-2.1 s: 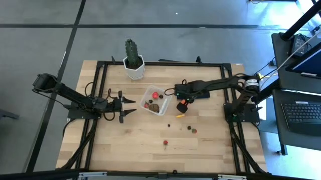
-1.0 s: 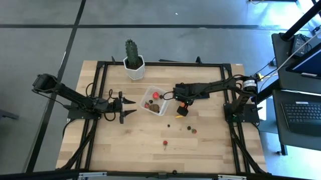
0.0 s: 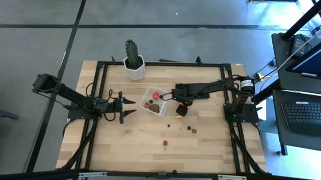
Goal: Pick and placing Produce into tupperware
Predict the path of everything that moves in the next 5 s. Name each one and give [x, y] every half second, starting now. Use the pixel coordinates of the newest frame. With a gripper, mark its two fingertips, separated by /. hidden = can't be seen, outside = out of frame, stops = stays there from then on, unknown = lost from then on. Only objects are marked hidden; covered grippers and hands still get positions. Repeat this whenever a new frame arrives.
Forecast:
orange fruit: [184, 104] [172, 96] [162, 93] [157, 97] [160, 100] stops
robot's right gripper: [182, 108]/[186, 102] [172, 102]/[175, 96] [160, 97]/[162, 90] [157, 101]/[159, 95] [157, 102]/[159, 94] [163, 100]/[165, 92] [177, 114]/[177, 105] [179, 118]/[180, 110] [180, 117]/[180, 111] [180, 117]/[180, 113] [176, 113]/[176, 113]

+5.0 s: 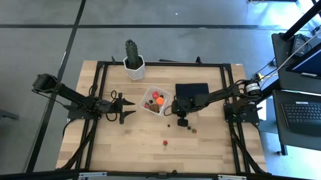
robot's right gripper: [176, 113]/[176, 113] [159, 99]/[159, 98] [159, 100]/[159, 99] [159, 102]/[159, 98] [163, 105]/[164, 96] [170, 121]/[169, 112] [167, 126]/[166, 117] [167, 129]/[166, 121] [168, 128]/[167, 122] stops

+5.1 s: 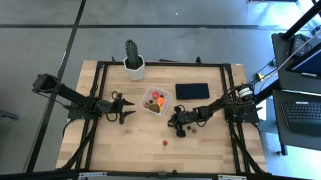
small blueberry: [169, 125] [168, 124] hidden hidden hidden hidden hidden hidden [167, 102] stops
robot's right gripper: [169, 127]/[169, 123] [168, 125]/[167, 123] [159, 108]/[159, 106] [162, 97]/[162, 96] [163, 99]/[163, 98] [163, 100]/[163, 97] [166, 101]/[167, 94] [172, 106]/[174, 98] [182, 122]/[183, 114] [186, 124]/[188, 118] [188, 124]/[191, 119]

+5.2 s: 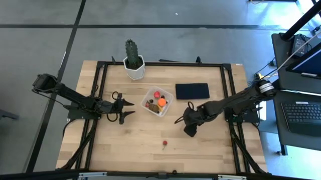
red strawberry: hidden hidden hidden hidden hidden hidden [161, 106] [157, 104] [153, 102] stops
robot's right gripper: [188, 128]/[192, 122] [192, 133]/[195, 127] [193, 133]/[196, 127] [193, 133]/[196, 126] [194, 131]/[195, 128] [195, 130]/[196, 127] [177, 115]/[179, 112] [156, 100]/[157, 96] [154, 101]/[155, 97] [153, 103]/[155, 97] [156, 102]/[159, 93]

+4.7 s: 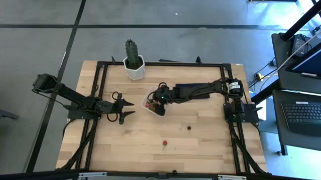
dark blackberry: [189, 128] [189, 128] [189, 128] [189, 128] [189, 128] [189, 128] [189, 128] [189, 128] [180, 118] [171, 109] hidden
robot's right gripper: [153, 104]/[155, 97] [161, 104]/[164, 95] [181, 127]/[181, 117] [186, 131]/[187, 121] [189, 131]/[190, 121] [187, 131]/[188, 121] [187, 132]/[188, 123] [188, 130]/[188, 125] [184, 127]/[184, 124] [167, 105]/[168, 102] [160, 92]/[162, 89]

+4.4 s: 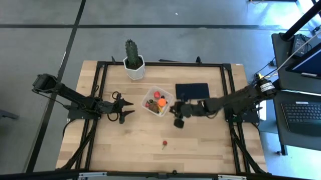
dark blackberry: [171, 109] hidden hidden [153, 99] stops
robot's right gripper: [169, 111]/[170, 108] [162, 90]/[164, 87] [155, 98]/[155, 95] [154, 98]/[155, 95] [154, 102]/[155, 94] [156, 107]/[157, 97] [164, 132]/[162, 120] [165, 142]/[161, 131] [163, 148]/[160, 137] [165, 146]/[162, 138] [163, 142]/[162, 138]

